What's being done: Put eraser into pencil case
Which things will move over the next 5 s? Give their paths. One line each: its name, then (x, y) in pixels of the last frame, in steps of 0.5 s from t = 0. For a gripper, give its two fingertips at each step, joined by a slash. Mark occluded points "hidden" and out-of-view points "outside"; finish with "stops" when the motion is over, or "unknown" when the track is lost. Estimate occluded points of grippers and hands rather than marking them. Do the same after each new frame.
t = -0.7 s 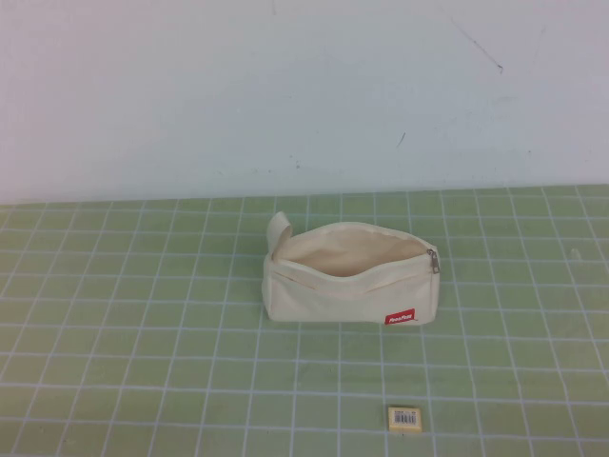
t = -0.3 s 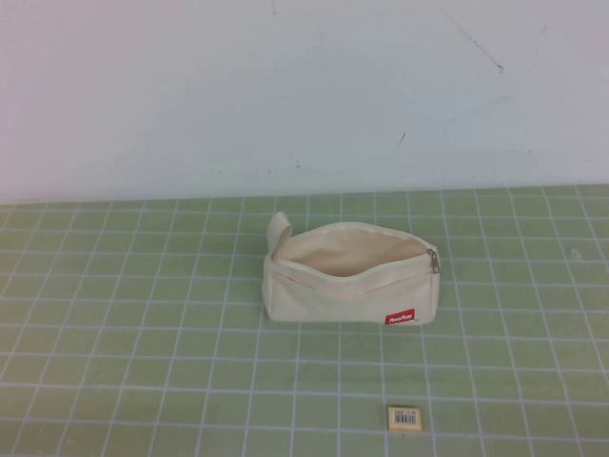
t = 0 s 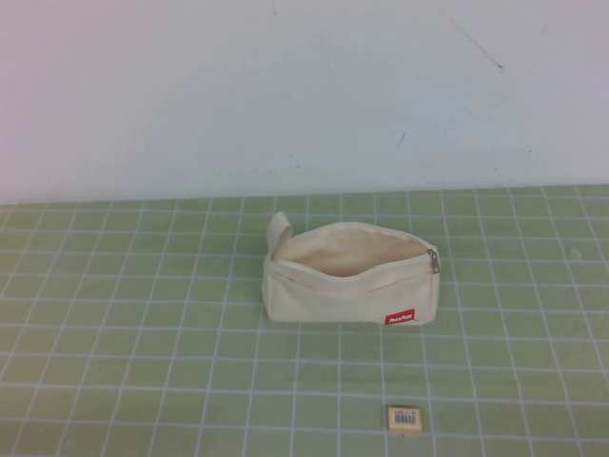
small yellow eraser with barcode: (404, 419) (404, 419) (404, 419) (404, 419) (404, 419) (404, 419) (404, 419) (403, 425) (392, 419) (347, 322) (320, 233)
robot's right gripper: outside outside outside outside outside outside (451, 416)/(452, 412) (399, 440)/(405, 395) (400, 445)/(403, 426) (338, 299)/(341, 280) (306, 240)/(320, 210)

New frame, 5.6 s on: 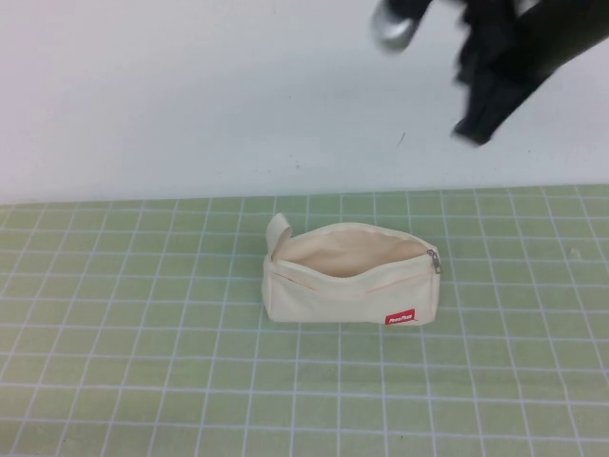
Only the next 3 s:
robot's right gripper: (469, 79)/(470, 78) outside outside outside outside outside outside

